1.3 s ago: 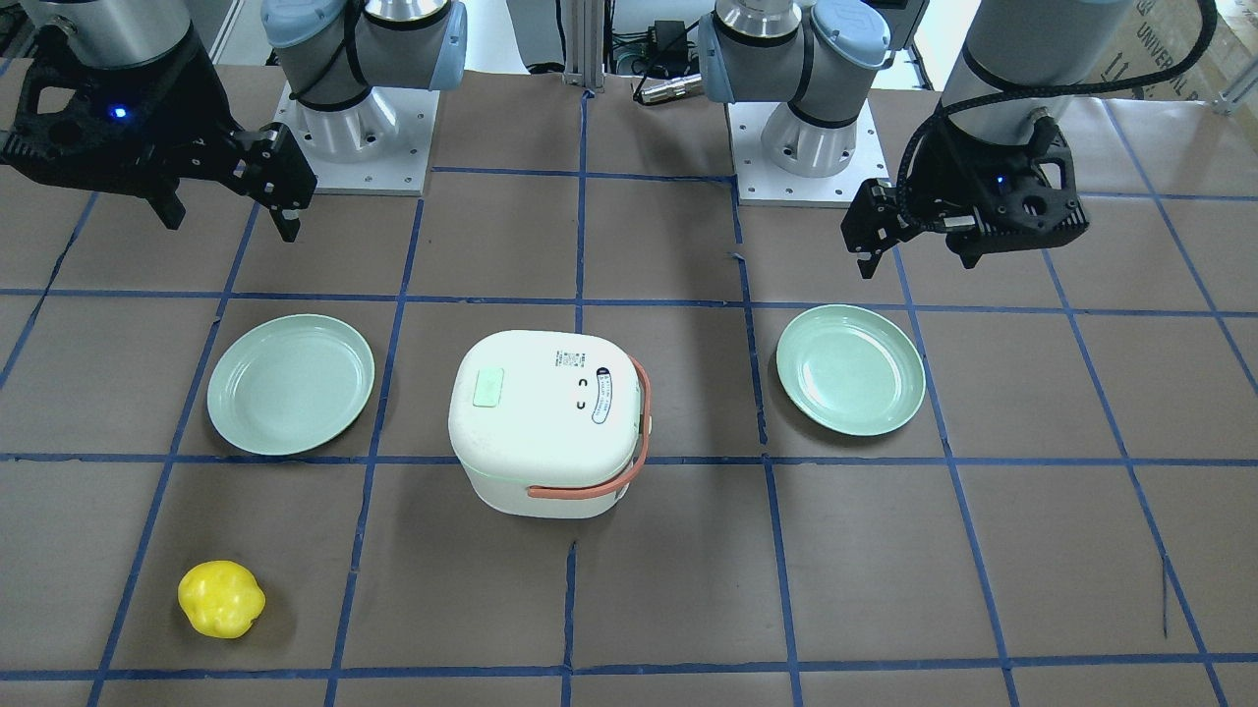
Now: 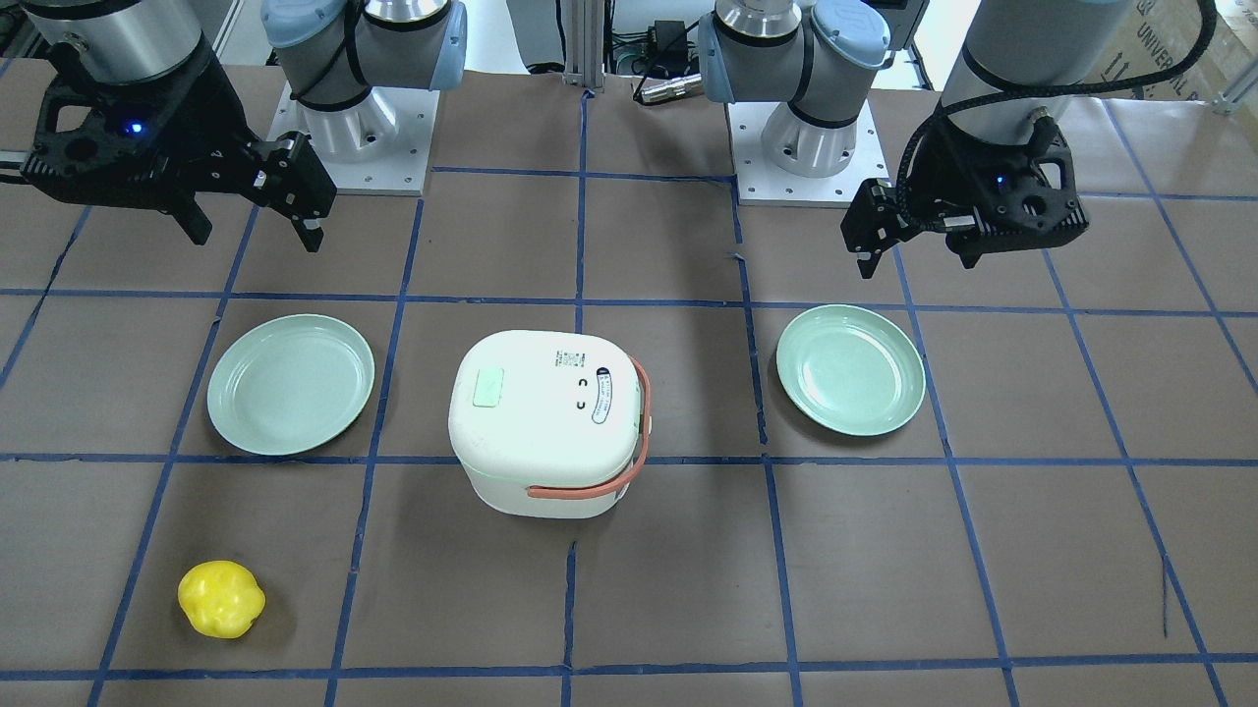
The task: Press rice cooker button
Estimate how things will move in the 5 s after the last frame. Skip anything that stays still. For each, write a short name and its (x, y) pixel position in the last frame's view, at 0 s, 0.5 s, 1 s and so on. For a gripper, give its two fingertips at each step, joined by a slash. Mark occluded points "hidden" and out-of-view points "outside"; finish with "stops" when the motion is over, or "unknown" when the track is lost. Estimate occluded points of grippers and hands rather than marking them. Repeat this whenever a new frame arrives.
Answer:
robot's right gripper: (312, 246)/(210, 237) (315, 247)/(214, 239) (315, 247)/(213, 239) (366, 268)/(274, 263) (459, 333)/(436, 333) (475, 359)/(470, 359) (481, 373)/(476, 373) (485, 380)/(480, 380) stops

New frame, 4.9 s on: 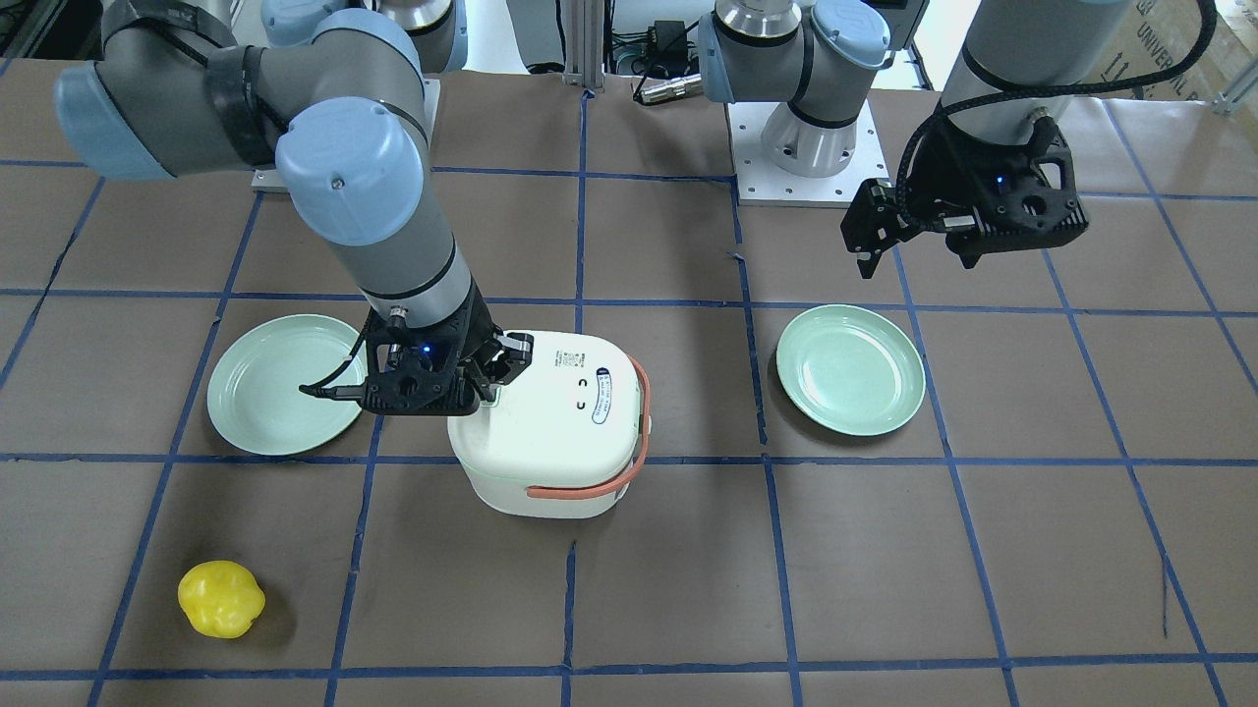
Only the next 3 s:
white rice cooker lid: (546, 401) (573, 389) (599, 377) (625, 364) stops
robot's right gripper: (486, 393)/(479, 393) (483, 338)/(443, 335) (421, 309)/(329, 303) (360, 307)/(263, 305) (336, 295)/(225, 295) (351, 291)/(246, 291) (350, 290)/(245, 290)

